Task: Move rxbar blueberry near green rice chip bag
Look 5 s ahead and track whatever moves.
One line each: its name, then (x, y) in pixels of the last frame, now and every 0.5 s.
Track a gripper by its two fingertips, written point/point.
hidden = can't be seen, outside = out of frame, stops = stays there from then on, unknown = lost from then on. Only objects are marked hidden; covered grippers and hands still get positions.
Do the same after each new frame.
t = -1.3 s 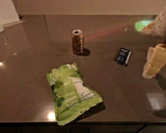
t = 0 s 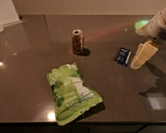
dark blue RXBAR blueberry bar: (123, 57) (123, 57) (123, 57) (123, 57) (123, 57) (122, 58) (122, 58) (122, 57) (122, 56) (121, 57) (118, 59)
robot gripper: (133, 68)/(136, 32) (132, 67)/(135, 35) (130, 66)/(135, 37) (128, 66)/(133, 40) (123, 67)/(130, 43) (122, 65)/(126, 48) (121, 63)/(124, 51) (121, 62)/(124, 51) (121, 61)/(123, 50) (120, 62)/(122, 51) (117, 65)/(118, 53)

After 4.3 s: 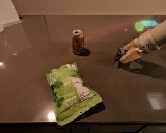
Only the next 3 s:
dark blue RXBAR blueberry bar: (121, 56) (119, 59) (115, 64) (111, 68) (107, 71) (104, 71) (102, 70)
robot gripper: (121, 61)/(123, 50) (118, 64)/(119, 52) (115, 70)/(116, 57) (111, 74)/(111, 61) (107, 77)/(107, 63) (104, 77)/(104, 64) (102, 76)/(102, 63)

